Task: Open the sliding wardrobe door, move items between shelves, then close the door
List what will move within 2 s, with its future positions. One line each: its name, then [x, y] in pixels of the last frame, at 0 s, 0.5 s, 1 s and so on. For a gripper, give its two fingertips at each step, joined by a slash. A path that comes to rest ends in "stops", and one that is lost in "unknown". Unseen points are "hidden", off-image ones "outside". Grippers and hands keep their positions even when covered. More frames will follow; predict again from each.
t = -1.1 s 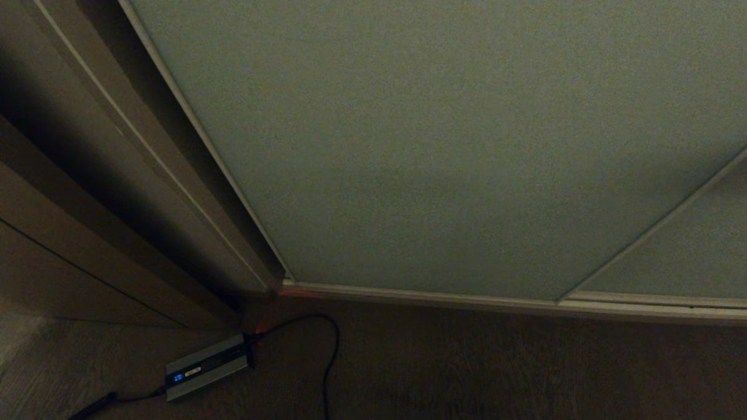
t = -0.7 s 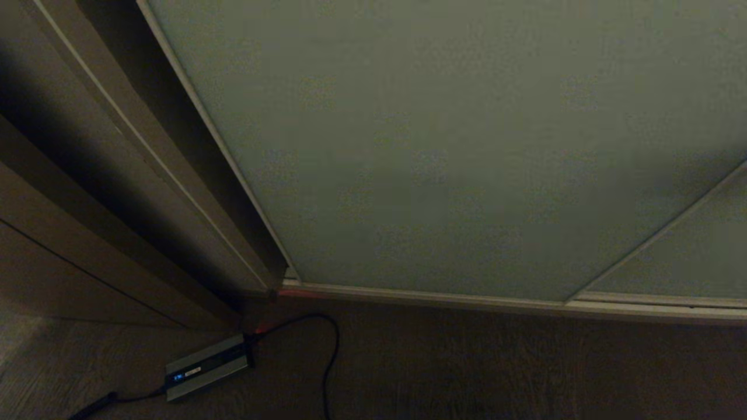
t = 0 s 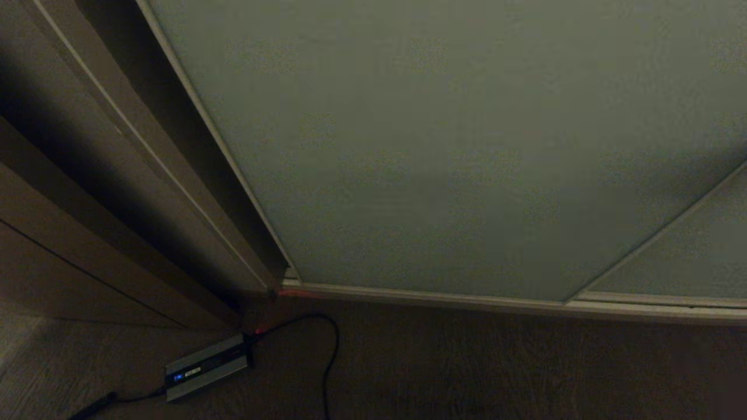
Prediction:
pale green sliding wardrobe door: [460, 134] [450, 133] [439, 132] stops
robot's right gripper: outside [738, 158]/[739, 159] [736, 171]/[737, 172] outside outside

